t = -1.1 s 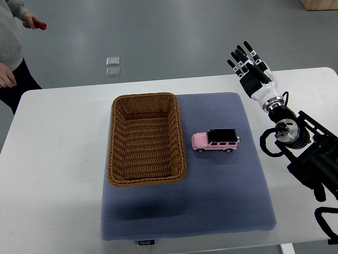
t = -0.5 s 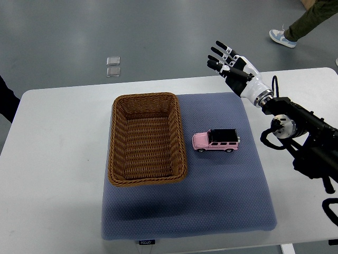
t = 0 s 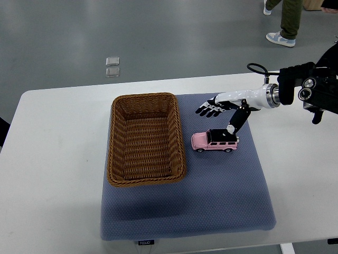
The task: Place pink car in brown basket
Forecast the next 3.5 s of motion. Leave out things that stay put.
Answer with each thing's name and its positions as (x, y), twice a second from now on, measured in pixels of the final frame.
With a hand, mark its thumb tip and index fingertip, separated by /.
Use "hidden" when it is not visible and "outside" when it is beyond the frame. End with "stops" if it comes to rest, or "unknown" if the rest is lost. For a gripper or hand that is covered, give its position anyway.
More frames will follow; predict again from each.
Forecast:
pink toy car with black roof: (215, 140) (215, 140) (217, 138) (219, 135) (197, 118) (153, 121) (146, 131) (147, 139)
white and black robot hand: (229, 132)/(201, 115) (228, 150)/(209, 126) (232, 146)/(215, 126) (236, 142)/(220, 125) (215, 124)/(199, 107) (171, 127)/(155, 109) (163, 136)/(146, 120) (163, 109)/(151, 83)

